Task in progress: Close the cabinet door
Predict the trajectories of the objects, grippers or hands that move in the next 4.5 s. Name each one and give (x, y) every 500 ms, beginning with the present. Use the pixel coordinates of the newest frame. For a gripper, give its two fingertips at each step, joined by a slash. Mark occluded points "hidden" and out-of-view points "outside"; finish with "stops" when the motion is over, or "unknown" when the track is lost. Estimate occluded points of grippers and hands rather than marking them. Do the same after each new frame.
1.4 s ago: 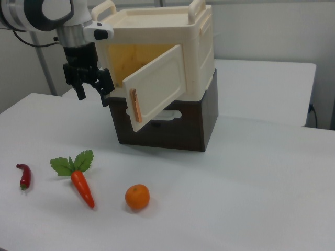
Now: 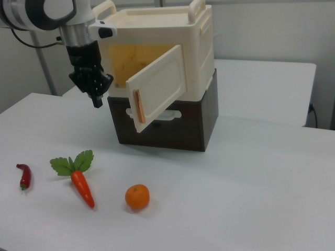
cream cabinet door with copper handle: (157, 87) (157, 87) (157, 87) (155, 87) (152, 85) (149, 84) (144, 78) (144, 73) (146, 69) (148, 67)
black robot gripper: (96, 107)/(99, 107) (102, 118)/(105, 118) (130, 122)/(133, 122) (148, 115)/(151, 115) (145, 106)/(148, 106) (142, 97)/(144, 96) (132, 87)/(134, 86) (127, 84)/(130, 83) (127, 82)/(129, 81) (113, 94)/(116, 94)

